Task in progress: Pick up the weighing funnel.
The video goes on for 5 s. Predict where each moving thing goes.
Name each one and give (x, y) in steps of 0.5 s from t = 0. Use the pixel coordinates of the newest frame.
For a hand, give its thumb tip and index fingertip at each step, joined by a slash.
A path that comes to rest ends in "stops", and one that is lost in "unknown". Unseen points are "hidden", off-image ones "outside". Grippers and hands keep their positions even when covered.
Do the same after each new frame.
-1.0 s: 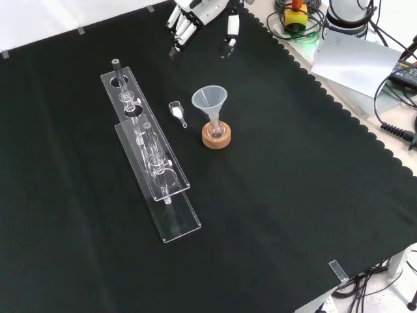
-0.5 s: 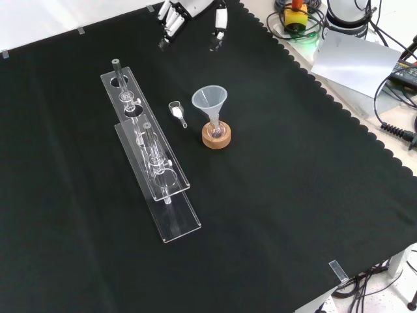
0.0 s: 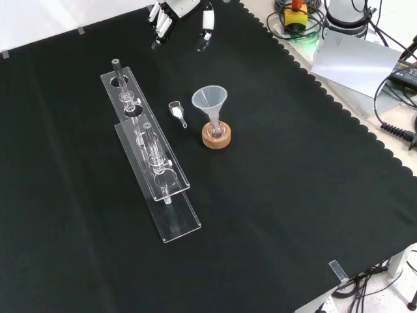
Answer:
white five-fingered robot hand: (199, 50)/(154, 48) (196, 61)/(155, 61) (193, 73)/(155, 75) (191, 87)/(154, 89) (190, 100)/(156, 103) (191, 105)/(158, 110) (191, 107)/(159, 111) (190, 107)/(158, 112) (189, 109)/(159, 112) (189, 110)/(161, 113) (188, 111)/(165, 114)

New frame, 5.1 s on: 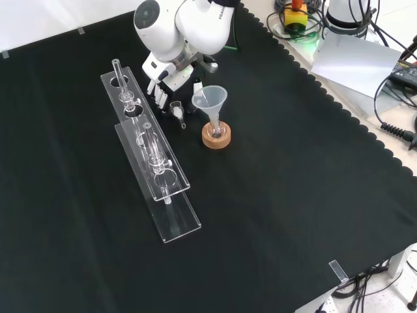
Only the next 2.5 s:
small glass weighing funnel with white powder: (178, 113) (178, 113) (178, 113) (177, 107) (176, 97) (174, 87)
white five-fingered robot hand: (188, 112)/(166, 114) (188, 112)/(166, 114) (188, 112)/(166, 115) (187, 106)/(166, 108) (187, 95)/(164, 96) (186, 85)/(162, 84)

